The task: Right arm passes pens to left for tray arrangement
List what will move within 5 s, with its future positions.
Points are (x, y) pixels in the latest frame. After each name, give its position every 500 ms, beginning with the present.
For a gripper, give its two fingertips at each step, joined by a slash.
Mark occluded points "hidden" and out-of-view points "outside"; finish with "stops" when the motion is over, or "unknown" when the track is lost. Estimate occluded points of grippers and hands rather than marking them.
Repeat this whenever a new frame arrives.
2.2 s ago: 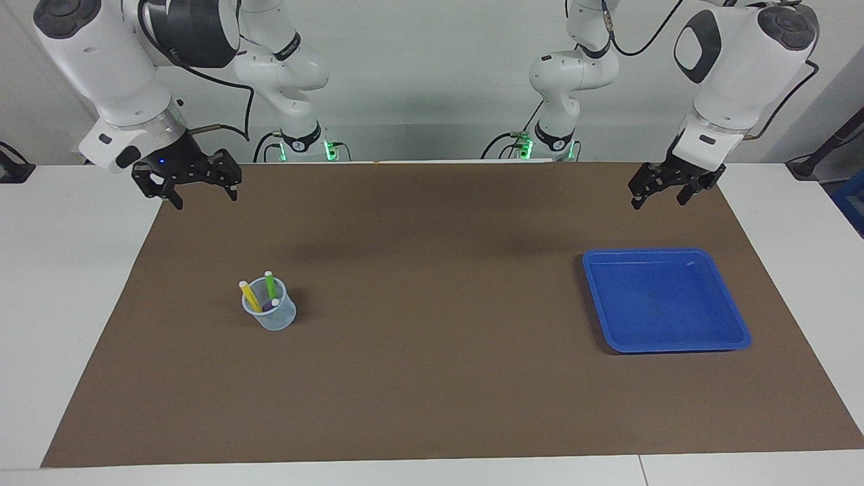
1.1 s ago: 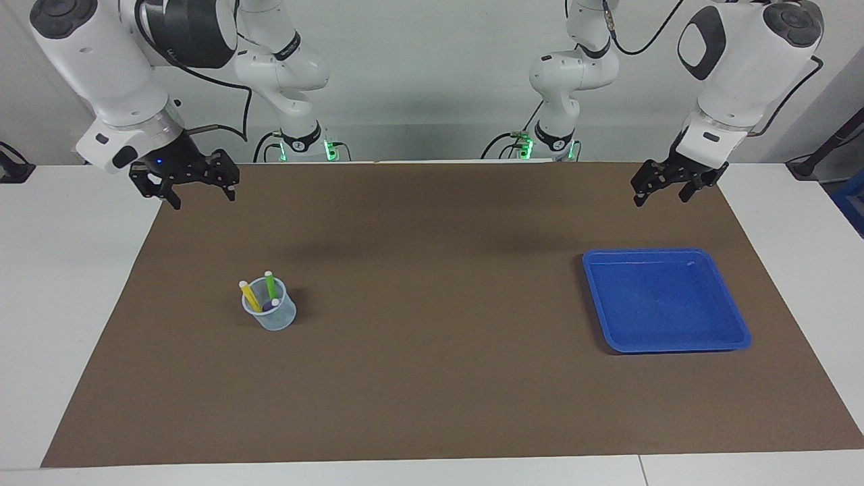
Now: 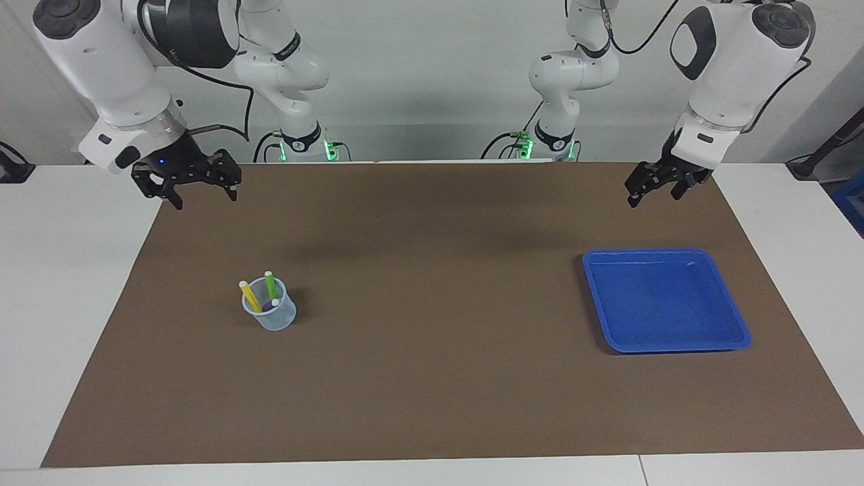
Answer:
robot's left gripper: (635, 204)/(674, 196) (624, 207)/(660, 194) (604, 211)/(629, 192) (583, 220)/(597, 197) (581, 226)/(583, 199) (562, 227)/(558, 198) (560, 229)/(551, 200) (551, 228)/(543, 199) (532, 227)/(523, 198) stops
robot's right gripper: (182, 205)/(233, 197) (184, 205)/(234, 197) (185, 206)/(235, 197) (187, 206)/(237, 198) (187, 213)/(236, 205) (207, 260)/(252, 250) (219, 289)/(256, 280) (233, 292)/(258, 286) (238, 291)/(256, 287) (243, 290)/(251, 288) (238, 284)/(246, 282)

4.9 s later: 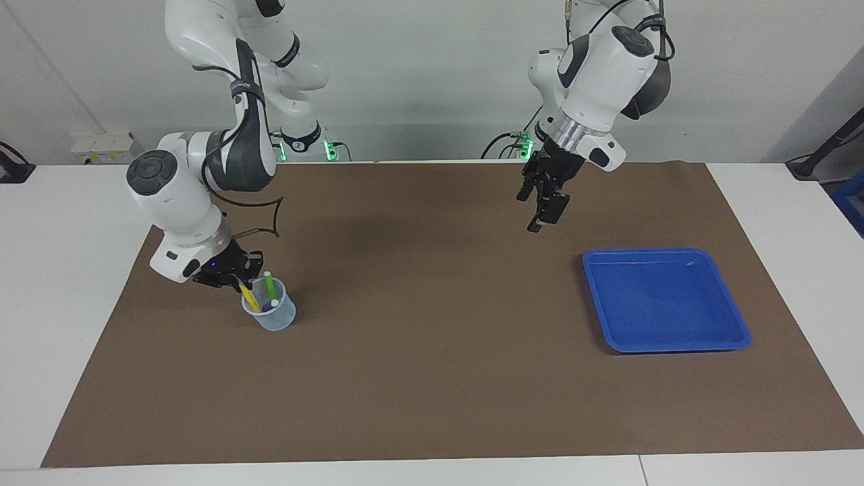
yellow pen: (254, 302) (242, 278) (265, 243) (348, 233) (406, 231) (424, 223) stops
robot's left gripper: (533, 231)/(521, 202) (529, 230)/(518, 201) (516, 226)/(504, 197) (499, 220)/(485, 191) (449, 208)/(432, 183) (420, 220)/(405, 195) (442, 232)/(421, 206) (438, 231)/(417, 205) (431, 228)/(412, 204) (428, 230)/(415, 212) (426, 227)/(421, 222)
robot's right gripper: (241, 289)/(249, 287) (226, 259)/(235, 257) (243, 222)/(251, 219) (336, 215)/(343, 213) (392, 214)/(399, 212) (408, 205)/(416, 203) stops

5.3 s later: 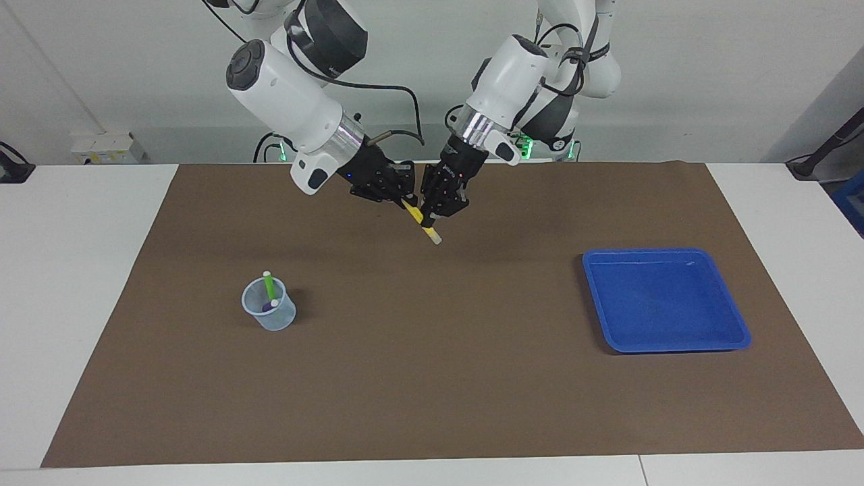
yellow pen: (421, 221) (422, 222) (430, 225) (474, 238) (531, 240) (587, 241) (615, 250) (629, 265) (650, 278) (683, 292) (695, 302)
robot's left gripper: (425, 227)/(420, 221) (425, 226)/(422, 221) (431, 231)/(428, 226) (476, 246)/(476, 241) (532, 248)/(534, 243) (595, 247)/(599, 244) (632, 251)/(638, 250) (634, 273)/(640, 272) (647, 282)/(654, 281) (678, 294)/(685, 293) (696, 304)/(703, 303)
robot's right gripper: (407, 205)/(414, 203) (407, 204)/(416, 201) (385, 206)/(421, 197) (332, 210)/(374, 203) (273, 231)/(318, 219) (242, 249)/(287, 235) (240, 265)/(284, 252) (240, 282)/(281, 269) (252, 280)/(277, 272) stops

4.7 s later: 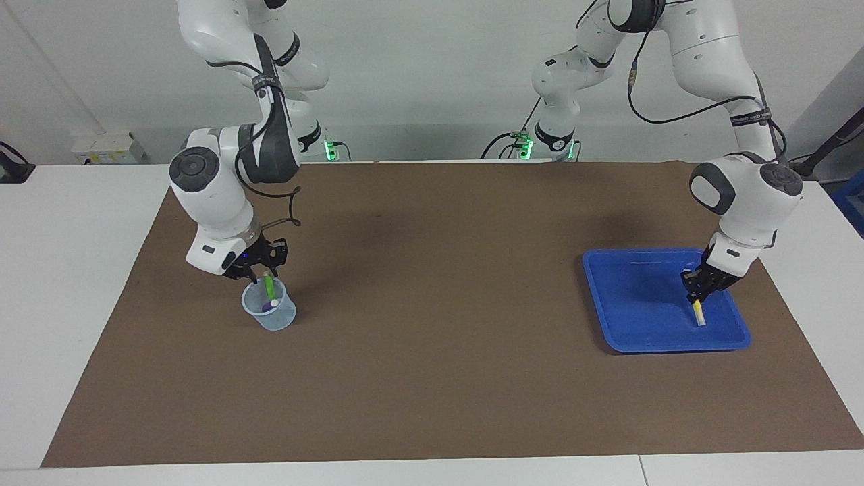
green pen: (273, 298) (273, 298) (273, 298) (271, 293) (289, 268) (307, 243) (345, 239) (375, 238) stops
robot's left gripper: (692, 301)/(699, 300) (693, 305)/(699, 305) (681, 305)/(708, 303) (667, 307)/(698, 298) (603, 295)/(622, 275) (530, 277)/(540, 247) (442, 251)/(448, 219) (420, 250)/(415, 218) (390, 237)/(378, 207) (378, 232)/(368, 204) (387, 240)/(374, 212)
robot's right gripper: (256, 280)/(275, 274) (259, 279)/(273, 275) (262, 279)/(271, 276) (259, 274)/(267, 272) (251, 237)/(260, 234) (287, 215)/(294, 213) (339, 209)/(345, 208) (362, 209)/(369, 208) stops

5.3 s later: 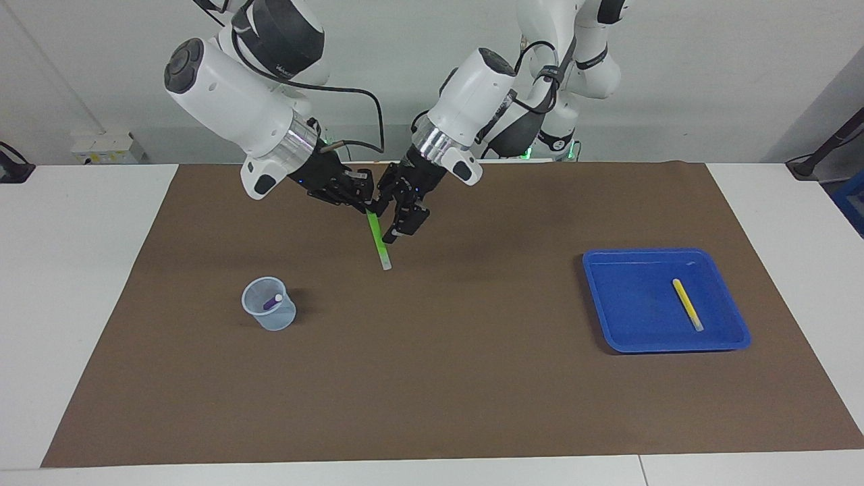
green pen: (378, 239) (378, 239) (378, 239) (378, 238) (375, 236) (376, 234) (387, 239) (425, 251) (499, 267) (574, 275) (629, 277)
robot's left gripper: (387, 242)/(374, 216) (382, 239)/(371, 217) (380, 237)/(372, 223) (375, 236)/(368, 222) (374, 234)/(370, 227) (373, 233)/(371, 228) (384, 237)/(383, 232) (413, 250)/(414, 244) (498, 268)/(499, 262) (574, 272)/(579, 269) (630, 271)/(636, 269)
robot's right gripper: (368, 209)/(375, 208) (368, 209)/(375, 208) (367, 210)/(374, 209) (366, 211)/(373, 210) (363, 213)/(370, 212) (352, 212)/(379, 209) (341, 212)/(378, 208) (285, 219)/(324, 217) (235, 236)/(278, 228) (240, 272)/(285, 263) (254, 300)/(295, 291)

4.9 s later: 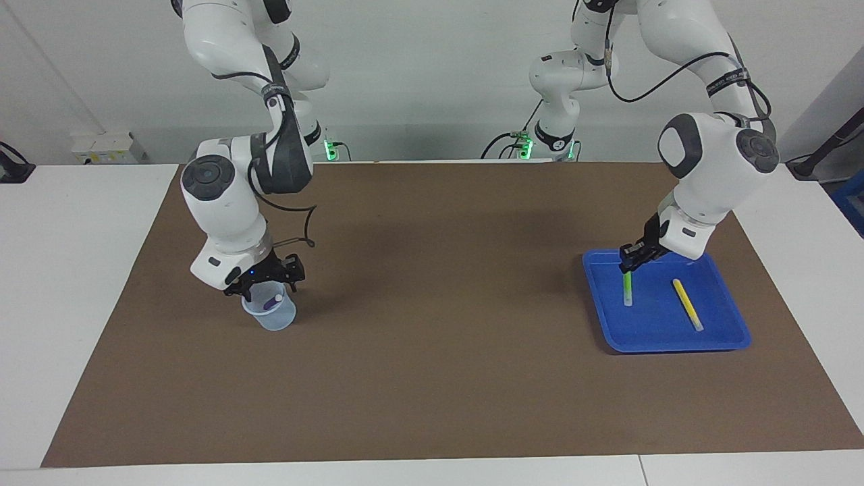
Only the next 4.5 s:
green pen: (628, 275) (635, 285) (634, 293) (628, 294) stops
robot's left gripper: (623, 271)/(629, 269) (631, 281)/(637, 279) (631, 288)/(637, 287) (622, 287)/(628, 286) (615, 286)/(627, 284) (616, 282)/(647, 275) (596, 283)/(620, 269) (564, 277)/(580, 255) (548, 273)/(562, 248) (544, 270)/(559, 246)
robot's right gripper: (250, 297)/(292, 289) (260, 303)/(289, 297) (265, 304)/(286, 300) (269, 304)/(283, 301) (265, 305)/(278, 303) (259, 306)/(274, 303) (259, 309)/(274, 306) stops

